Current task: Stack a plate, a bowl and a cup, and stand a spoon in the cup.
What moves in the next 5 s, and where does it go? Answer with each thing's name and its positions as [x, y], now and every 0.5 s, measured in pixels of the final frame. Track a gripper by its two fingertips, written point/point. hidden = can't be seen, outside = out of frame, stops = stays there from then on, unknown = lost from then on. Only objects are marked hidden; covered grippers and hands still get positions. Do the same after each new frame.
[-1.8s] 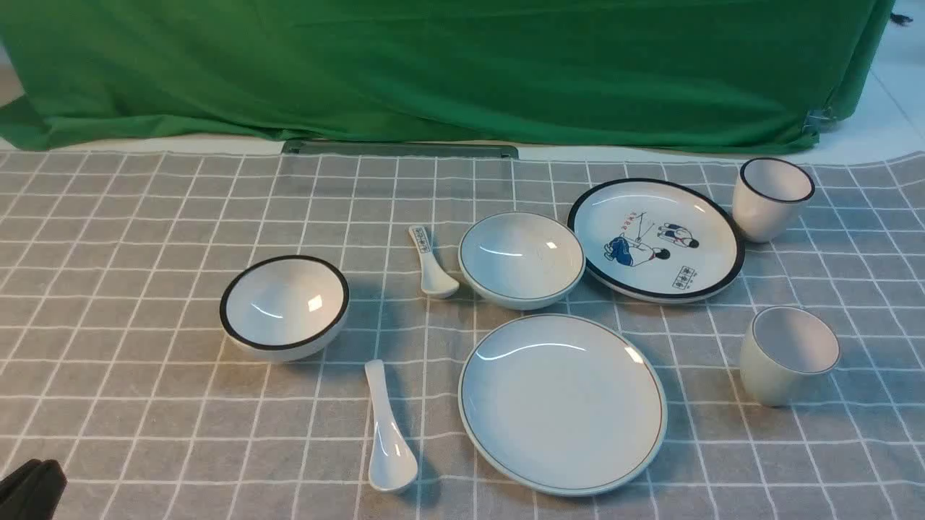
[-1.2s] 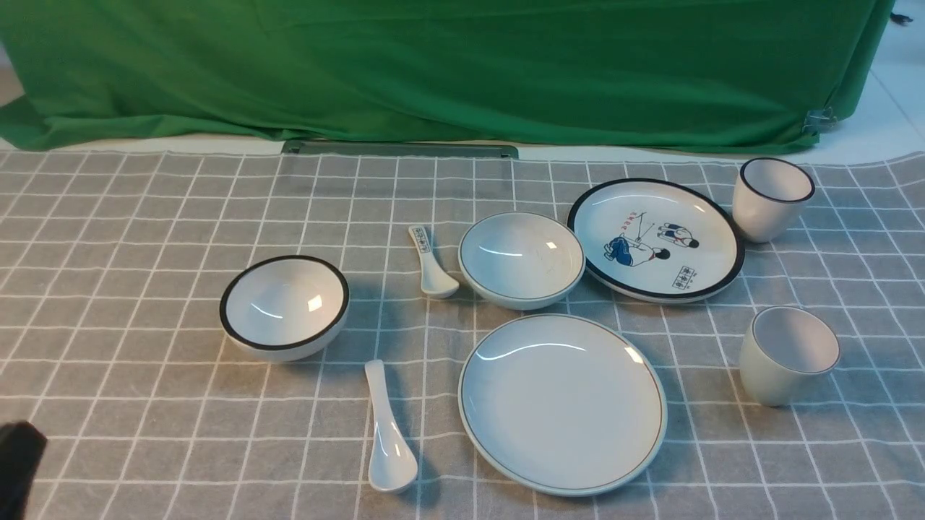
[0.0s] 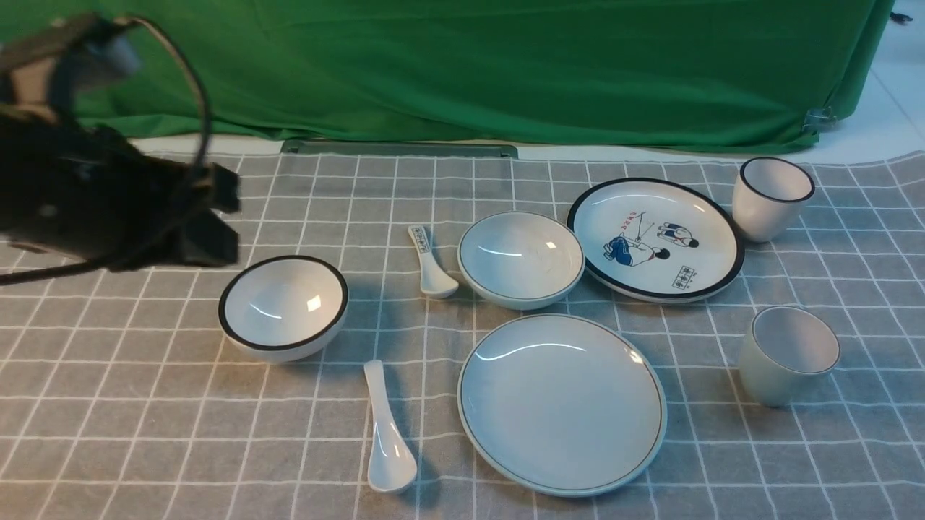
white bowl with thin rim line: [520, 260] [520, 260] [520, 260] [516, 247] [518, 249] [538, 300] [558, 351] [569, 381] stops
white cup with thin rim line: [788, 355] [788, 355] [788, 355] [788, 355] [788, 355] [788, 355] [788, 355] [788, 355] [715, 339] [637, 321] [591, 351]
robot's left gripper: [210, 239]/[211, 239] [423, 216]/[423, 216] [454, 231]/[492, 237] [469, 243]/[473, 244] [473, 281]/[476, 282] [525, 347]/[529, 348] [469, 323]/[505, 339] [351, 331]/[352, 332] [326, 376]/[327, 376] [341, 358]/[342, 358] [342, 360]/[343, 360]
robot's right gripper: outside outside outside outside outside outside [915, 351]/[924, 351] [832, 304]/[885, 301] [800, 365]/[814, 366] [674, 307]/[682, 305] [599, 348]/[609, 345]

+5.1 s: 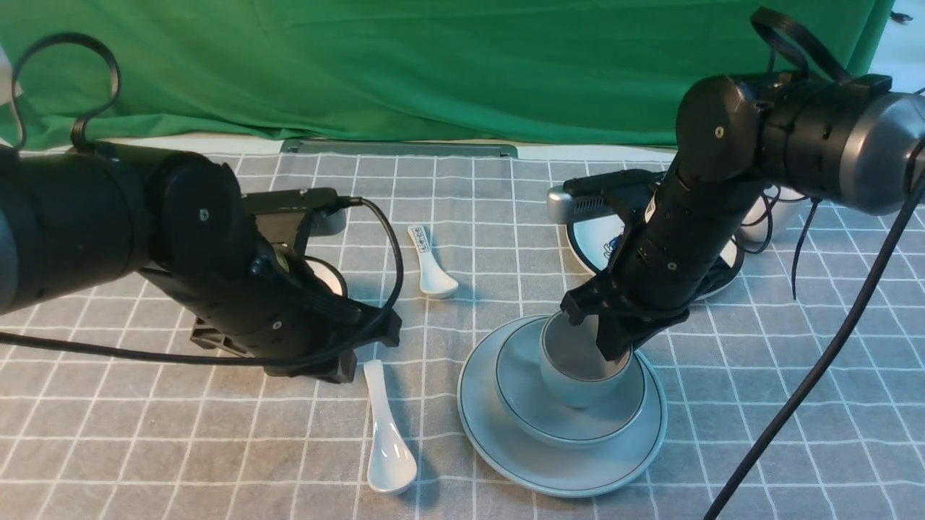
large plain white spoon: [389, 433] [389, 433] [389, 433] [410, 383] [561, 249] [580, 286] [585, 308] [581, 318] stops
robot's left gripper: [343, 361]/[345, 361] [333, 366]/[383, 371] [367, 379]/[405, 381] [429, 296]/[443, 299] [604, 162]/[620, 166] [629, 218]/[644, 224] [614, 252]/[641, 263] [581, 247]/[609, 262] [401, 248]/[401, 248] [278, 300]/[279, 301] [278, 301]/[279, 302]
robot's right gripper: [598, 351]/[609, 347] [592, 318]/[633, 304] [793, 123]/[855, 95] outside outside [911, 124]/outside [901, 126]/outside outside outside outside outside

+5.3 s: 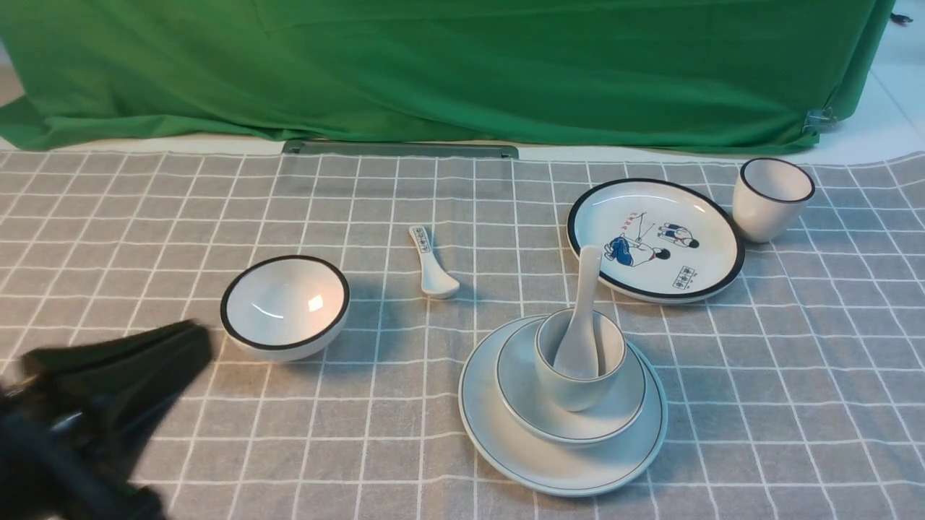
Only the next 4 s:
robot's left gripper: [198, 325]/[200, 326] outside [5, 467]/[7, 467] stops

